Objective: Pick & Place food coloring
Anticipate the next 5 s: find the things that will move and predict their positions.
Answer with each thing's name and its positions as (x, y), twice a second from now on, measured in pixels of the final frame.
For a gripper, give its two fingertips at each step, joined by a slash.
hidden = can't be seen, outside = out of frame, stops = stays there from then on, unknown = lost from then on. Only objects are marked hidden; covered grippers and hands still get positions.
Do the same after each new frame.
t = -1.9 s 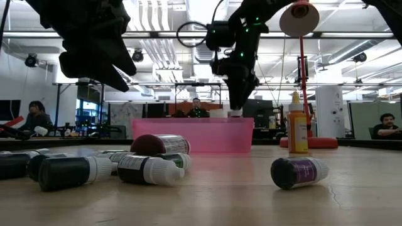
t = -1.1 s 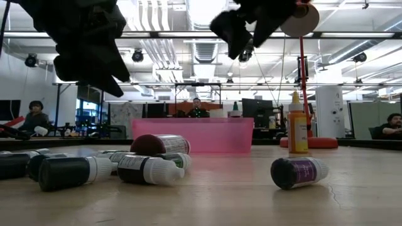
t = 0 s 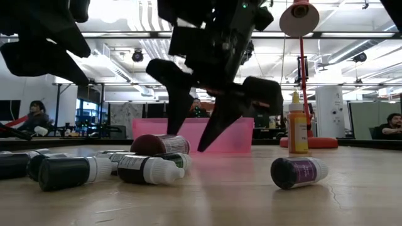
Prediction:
red food coloring bottle: (161, 146) (160, 145) (159, 145) (161, 146) (184, 141) (239, 126) (294, 111) hidden hidden hidden hidden
robot's left gripper: (84, 77)/(87, 55) (84, 77)/(87, 55) (86, 76)/(90, 55) (89, 75)/(94, 54) (89, 75)/(94, 54) (89, 75)/(94, 54) (95, 72)/(98, 54) (91, 84)/(93, 68) stops
robot's right gripper: (200, 149)/(173, 138) (195, 152)/(171, 143) (193, 152)/(175, 146) (200, 159)/(180, 152) (197, 157)/(183, 153) (220, 101)/(214, 103) (327, 88)/(326, 94) outside outside outside outside

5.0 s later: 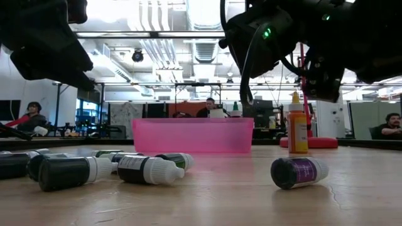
red food coloring bottle: hidden hidden hidden hidden hidden hidden hidden (271, 67) (242, 94) (239, 119) (236, 126)
robot's left gripper: (90, 83)/(91, 68) (91, 84)/(92, 69) (92, 84)/(93, 70) (92, 84)/(93, 70) (92, 84)/(93, 70) (91, 84)/(93, 70) (92, 84)/(93, 70) (91, 85)/(93, 69) (88, 85)/(93, 68) (75, 81)/(78, 60) (76, 81)/(78, 60)
robot's right gripper: outside outside/(386, 80) outside outside outside outside outside (263, 38)/(266, 42) (243, 78)/(246, 79) (245, 99)/(247, 100) (244, 101)/(247, 102)

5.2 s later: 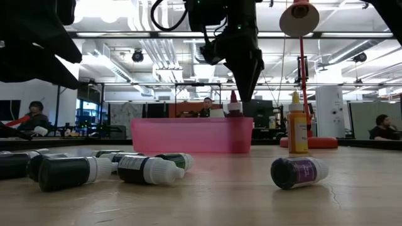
robot's left gripper: (76, 81)/(79, 60) (75, 81)/(79, 60) (76, 82)/(78, 62) (78, 81)/(79, 63) (83, 79)/(86, 61) (89, 81)/(93, 64) (87, 84)/(91, 69) (84, 91)/(89, 77) stops
robot's right gripper: (245, 100)/(248, 101) (260, 70)/(256, 76) (330, 13)/(318, 23) outside outside outside outside outside outside outside (331, 37)/(328, 45)

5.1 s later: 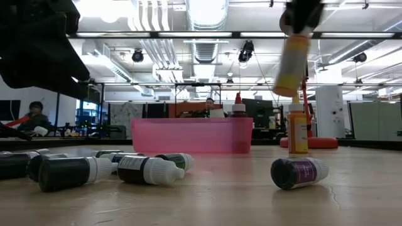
yellow food coloring bottle: (293, 59) (207, 68) (217, 93) (228, 118) (233, 128) hidden hidden hidden hidden hidden hidden
robot's left gripper: (83, 92)/(88, 77) (64, 96)/(64, 79) (23, 104)/(17, 87) (40, 104)/(41, 87) (61, 86)/(64, 70) (69, 75)/(72, 60) (71, 67)/(73, 50) (72, 67)/(73, 51) (73, 66)/(75, 50) (77, 64)/(79, 49) (77, 64)/(79, 49)
robot's right gripper: (299, 34)/(298, 42) (210, 51)/(213, 55) (218, 93)/(221, 94) (227, 104)/(230, 105) (238, 112)/(240, 112) (238, 106)/(239, 108) (259, 58)/(256, 64) (310, 79)/(299, 83) (310, 98)/(294, 100) (303, 108)/(291, 109) (301, 110)/(294, 110)

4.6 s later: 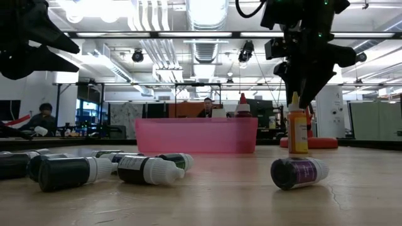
orange-yellow food coloring bottle: (297, 126) (297, 126) (294, 120) (278, 98) (249, 112) (220, 126) (221, 128) stops
robot's left gripper: (77, 64)/(79, 49) (77, 64)/(79, 49) (77, 64)/(80, 48) (77, 64)/(79, 49) (77, 65)/(81, 49) (72, 71)/(76, 54) (75, 68)/(79, 51) (61, 82)/(64, 65) (16, 85)/(7, 74) outside outside
robot's right gripper: (302, 109)/(291, 108) (300, 110)/(293, 110) (297, 109)/(292, 109) (271, 61)/(270, 64) (210, 69)/(210, 70) (219, 109)/(219, 109) (218, 110)/(219, 111) (208, 91)/(211, 95) (188, 60)/(188, 65) stops

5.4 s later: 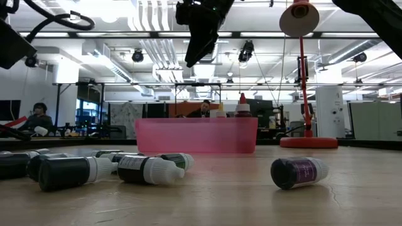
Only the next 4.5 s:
robot's right gripper: (187, 62)/(188, 67) (187, 63)/(189, 68) (188, 65)/(189, 71) (192, 77)/(193, 82) (189, 76)/(191, 81) (191, 77)/(192, 81) (192, 77)/(193, 82) (192, 77)/(193, 82) (192, 77)/(193, 82) (223, 45)/(223, 53)

